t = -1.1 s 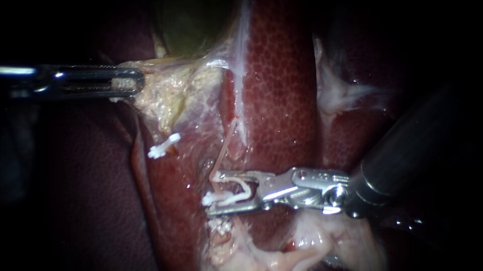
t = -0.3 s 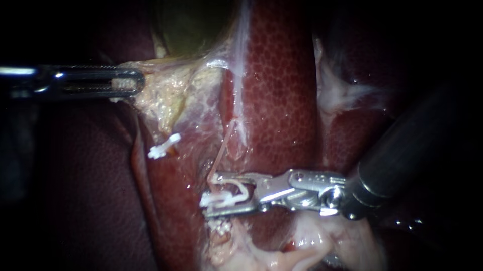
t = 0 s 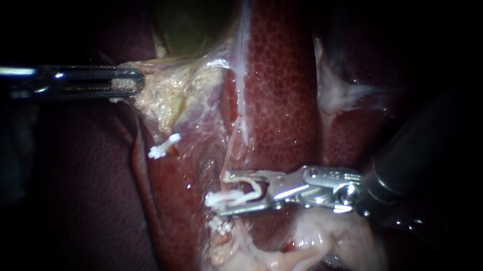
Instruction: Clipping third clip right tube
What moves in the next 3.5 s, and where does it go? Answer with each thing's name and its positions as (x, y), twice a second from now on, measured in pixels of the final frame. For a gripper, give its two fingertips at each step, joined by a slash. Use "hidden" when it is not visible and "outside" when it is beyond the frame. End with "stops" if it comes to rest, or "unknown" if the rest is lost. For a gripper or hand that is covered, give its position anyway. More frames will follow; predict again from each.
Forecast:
white surgical clip: (242, 190) (267, 179) (266, 175) (255, 176) (243, 176) (231, 176) stops
pair of closed white clips: (224, 198) (237, 197) (238, 198) (237, 199) stops
thin pink tissue tube: (226, 172) (243, 170) (243, 170) (242, 170) (240, 170) stops
right gripper: (225, 173)/(216, 212) (248, 164)/(242, 202) (248, 160)/(241, 198) (236, 161)/(229, 197) (224, 162)/(218, 196) (211, 163)/(207, 196) (209, 167)/(206, 185) (208, 169)/(206, 179)

